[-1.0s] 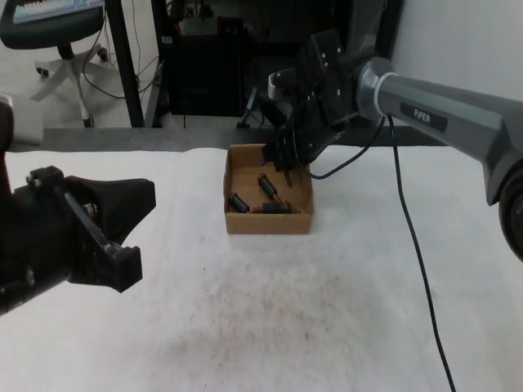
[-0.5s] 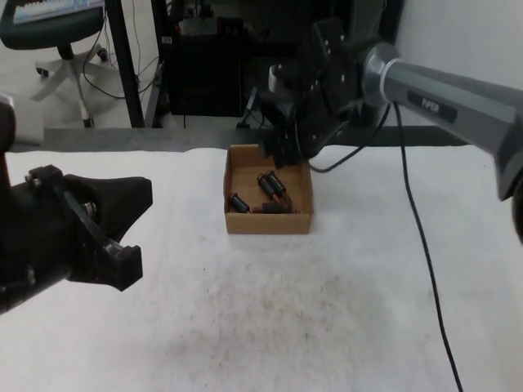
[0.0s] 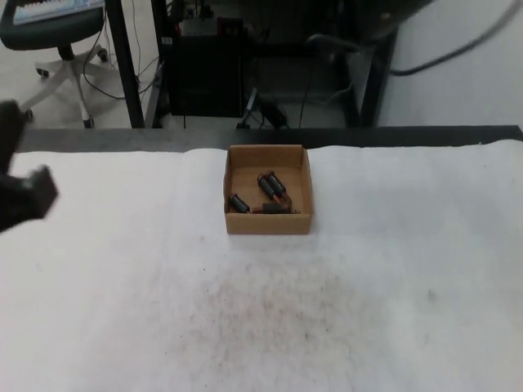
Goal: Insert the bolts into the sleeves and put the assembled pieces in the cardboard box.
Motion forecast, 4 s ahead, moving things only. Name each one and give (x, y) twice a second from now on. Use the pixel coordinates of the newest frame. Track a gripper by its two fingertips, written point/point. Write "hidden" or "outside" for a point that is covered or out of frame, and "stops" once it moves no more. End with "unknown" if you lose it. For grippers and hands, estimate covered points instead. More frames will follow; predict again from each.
left gripper: (16, 103)/(23, 120) (39, 217)/(47, 234) (66, 312)/(71, 327) outside outside (87, 376)/(91, 387) (84, 363)/(89, 376) (81, 351)/(87, 364) (79, 343)/(86, 358)

